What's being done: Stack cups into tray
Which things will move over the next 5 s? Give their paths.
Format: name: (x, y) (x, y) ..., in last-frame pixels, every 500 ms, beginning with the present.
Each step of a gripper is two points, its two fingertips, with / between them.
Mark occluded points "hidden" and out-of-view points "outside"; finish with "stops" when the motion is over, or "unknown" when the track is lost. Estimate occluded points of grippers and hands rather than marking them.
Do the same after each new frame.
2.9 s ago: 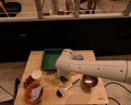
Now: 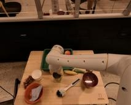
dark grey cup: (57, 76) (56, 76) (55, 76) (54, 76) (53, 76) (52, 76) (53, 75) (54, 75) (55, 75) (56, 75) (56, 76)
robot's right gripper: (56, 75)/(54, 75) (55, 75)/(53, 75) (54, 76)/(52, 76) (52, 76)/(51, 76) (51, 76)/(49, 76) (50, 76)/(48, 76) (51, 75)/(49, 75) (52, 75)/(50, 75) (53, 75)/(52, 75) (55, 75)/(53, 75) (60, 76)/(49, 75)

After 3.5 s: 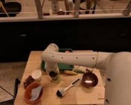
dark grey cup: (54, 75) (55, 75) (56, 75) (56, 76) (56, 77) (56, 77) (56, 78) stops
robot's right gripper: (52, 75)/(50, 75) (53, 75)/(52, 75) (55, 75)/(53, 75) (60, 76)/(49, 75) (62, 76)/(47, 76) (63, 76)/(48, 76) (62, 77)/(48, 76) (62, 79)/(48, 78) (60, 81)/(50, 80) (57, 81)/(55, 81) (57, 81)/(56, 81)

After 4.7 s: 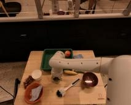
dark grey cup: (56, 79) (55, 77) (53, 76) (52, 75) (50, 74) (49, 72) (47, 71) (46, 70) (44, 69) (45, 67) (45, 66)
light green cup: (56, 80) (55, 78) (53, 77) (52, 76) (50, 75) (49, 74) (47, 73) (46, 71) (45, 70) (45, 69) (45, 67)
robot's right gripper: (57, 81)/(56, 81) (57, 81)/(56, 81) (57, 80)/(56, 79) (56, 78)/(56, 78) (53, 76)/(52, 76) (50, 75)/(49, 75) (47, 74)/(46, 74) (47, 72)/(45, 72) (46, 71)/(44, 71) (45, 69)/(44, 69) (45, 69)/(44, 69)

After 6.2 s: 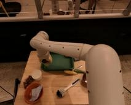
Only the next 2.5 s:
dark grey cup: (45, 61) (48, 61) (50, 61) (53, 61) (53, 61) (54, 62)
light green cup: (46, 63) (48, 62) (50, 62) (53, 62) (53, 62) (54, 63)
robot's right gripper: (45, 64)/(44, 64) (48, 62)/(47, 62) (51, 62)/(50, 62) (56, 64)/(50, 62) (59, 64)/(47, 61) (60, 64)/(47, 61)

